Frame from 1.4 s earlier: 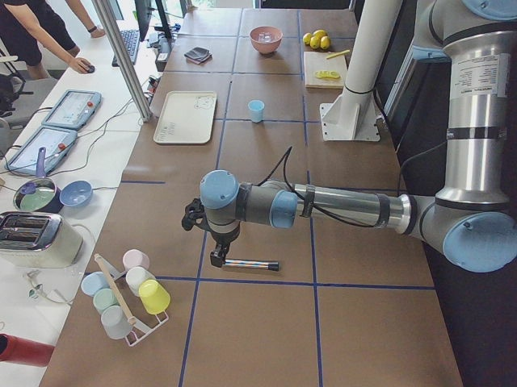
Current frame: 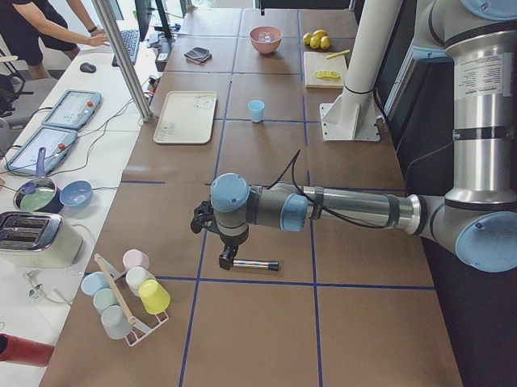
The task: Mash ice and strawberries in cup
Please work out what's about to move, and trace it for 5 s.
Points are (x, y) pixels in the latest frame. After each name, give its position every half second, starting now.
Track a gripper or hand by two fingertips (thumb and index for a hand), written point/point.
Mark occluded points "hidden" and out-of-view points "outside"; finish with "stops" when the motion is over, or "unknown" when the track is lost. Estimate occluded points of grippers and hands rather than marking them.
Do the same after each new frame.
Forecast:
hand on the left: (104, 41)/(110, 44) (104, 38)/(111, 40) (105, 35)/(112, 37) (104, 34)/(111, 36) (99, 45)/(105, 48) (94, 55)/(98, 59) (91, 60)/(95, 65) (97, 48)/(102, 52) (104, 37)/(110, 39) (102, 40)/(108, 42) (96, 51)/(101, 54)
hand on the right: (98, 36)/(109, 37) (105, 35)/(116, 36) (112, 33)/(123, 34) (117, 32)/(128, 33) (108, 33)/(118, 34) (99, 34)/(108, 35) (95, 35)/(103, 36) (106, 35)/(117, 36) (117, 35)/(130, 36) (114, 35)/(126, 36) (104, 35)/(114, 36)
robot's right gripper: (263, 15)/(261, 9) (261, 25)/(259, 18) (261, 34)/(259, 27) (261, 38)/(261, 31) (262, 39)/(262, 34) (262, 39)/(262, 37) (255, 33)/(255, 31) (246, 34)/(246, 33) (252, 67)/(253, 67) (255, 96)/(257, 95) (255, 103)/(257, 102)

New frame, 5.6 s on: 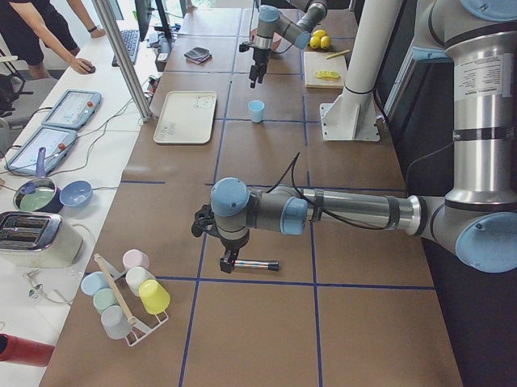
robot's right gripper: (252, 87)/(259, 83) (249, 46)/(254, 42) (262, 33)/(261, 26) (266, 36)/(264, 29) (268, 40)/(264, 33) (269, 41)/(265, 34) (270, 43)/(266, 36) (270, 43)/(267, 38) (269, 41)/(267, 39) (262, 38)/(261, 37) (257, 56)/(257, 54)

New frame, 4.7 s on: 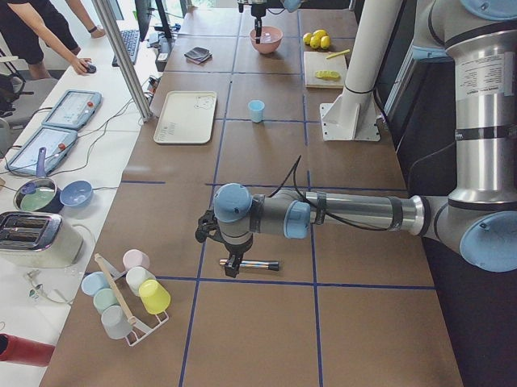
robot's right gripper: (258, 44)/(258, 43) (254, 72)/(255, 71) (252, 100)/(253, 98) (254, 105)/(256, 103) (250, 90)/(255, 85) (253, 46)/(256, 42) (264, 30)/(264, 25) (264, 33)/(265, 26) (265, 40)/(267, 33) (267, 41)/(270, 35) (269, 40)/(271, 36)

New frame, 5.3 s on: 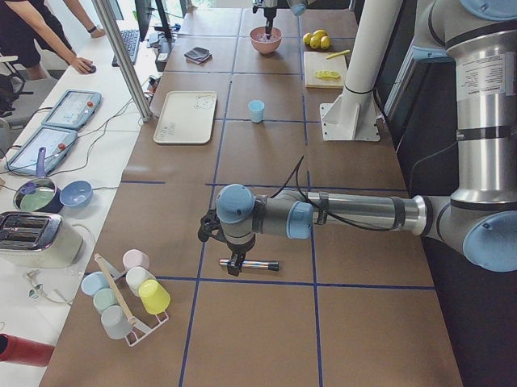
robot's left gripper: (238, 269)/(249, 242) (238, 269)/(249, 242) (239, 270)/(249, 243) (239, 270)/(249, 243) (240, 271)/(250, 244) (240, 272)/(250, 245) (240, 272)/(250, 245) (240, 272)/(250, 245) (240, 270)/(250, 244) (242, 259)/(250, 233) (244, 232)/(249, 209)
robot's right gripper: (269, 39)/(270, 36) (268, 34)/(269, 32) (264, 29)/(265, 27) (252, 35)/(254, 34) (249, 59)/(252, 57) (254, 85)/(258, 83) (256, 96)/(259, 94) (254, 99)/(257, 96) (254, 102)/(258, 98) (250, 92)/(259, 85) (253, 58)/(258, 51)

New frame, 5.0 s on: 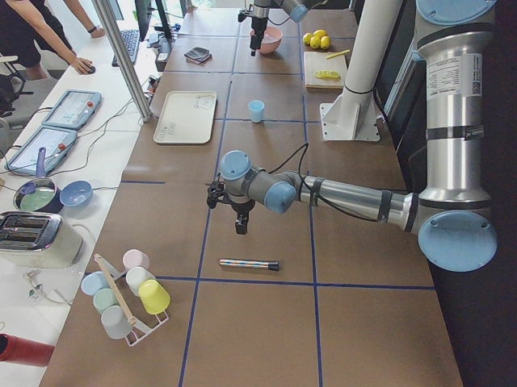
robot's left gripper: (244, 231)/(249, 209) (243, 223)/(249, 204) (241, 222)/(247, 204) (240, 222)/(246, 205) (238, 222)/(244, 207) (239, 220)/(243, 209) (235, 197)/(237, 191) (241, 144)/(241, 138) (254, 112)/(254, 106) (253, 104)/(253, 99) (253, 105)/(253, 99)
robot's right gripper: (253, 56)/(258, 49) (254, 40)/(256, 32) (255, 39)/(256, 30) (255, 39)/(256, 30) (255, 38)/(256, 30) (255, 38)/(256, 30) (255, 38)/(256, 30) (254, 36)/(255, 27) stops

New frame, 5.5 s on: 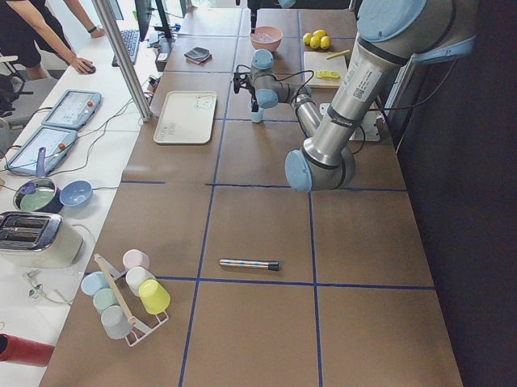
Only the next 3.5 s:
steel muddler with black tip: (250, 264) (250, 264) (250, 264) (250, 264) (250, 264) (250, 264) (250, 264) (242, 233)
hand on the left: (90, 63)/(93, 68) (90, 63)/(93, 68) (90, 63)/(93, 68) (87, 60)/(87, 66) (58, 43)/(56, 50) (40, 33)/(37, 40) outside outside
robot's left gripper: (253, 112)/(254, 95) (247, 147)/(249, 130) (232, 203)/(238, 184) (222, 259)/(229, 236) (228, 277)/(230, 253) (234, 274)/(237, 251) (236, 272)/(239, 254) (234, 244)/(235, 237)

